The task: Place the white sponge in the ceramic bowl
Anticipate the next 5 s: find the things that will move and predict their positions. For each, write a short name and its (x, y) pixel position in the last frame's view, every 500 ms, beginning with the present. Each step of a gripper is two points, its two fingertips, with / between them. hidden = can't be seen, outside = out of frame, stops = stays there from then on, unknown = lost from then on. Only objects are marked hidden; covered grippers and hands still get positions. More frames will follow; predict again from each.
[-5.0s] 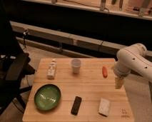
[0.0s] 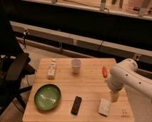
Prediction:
robot's right gripper: (114, 101)/(107, 83) (113, 104)/(105, 86) (113, 106)/(105, 88) (112, 108)/(104, 90) (112, 109)/(103, 91) (111, 110)/(102, 92) (109, 110)/(101, 92) (109, 110)/(100, 93) (108, 110)/(100, 93) stops

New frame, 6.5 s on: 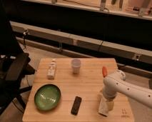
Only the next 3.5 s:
white sponge: (104, 107) (104, 106) (104, 106) (104, 105) (104, 105) (104, 104) (104, 103) (104, 103)
robot's right gripper: (110, 110)/(102, 93) (110, 113)/(103, 96) (107, 114)/(102, 101) (105, 108)/(104, 106) (105, 107)/(104, 106) (105, 107)/(104, 106) (105, 109)/(105, 107) (105, 106)/(105, 104)

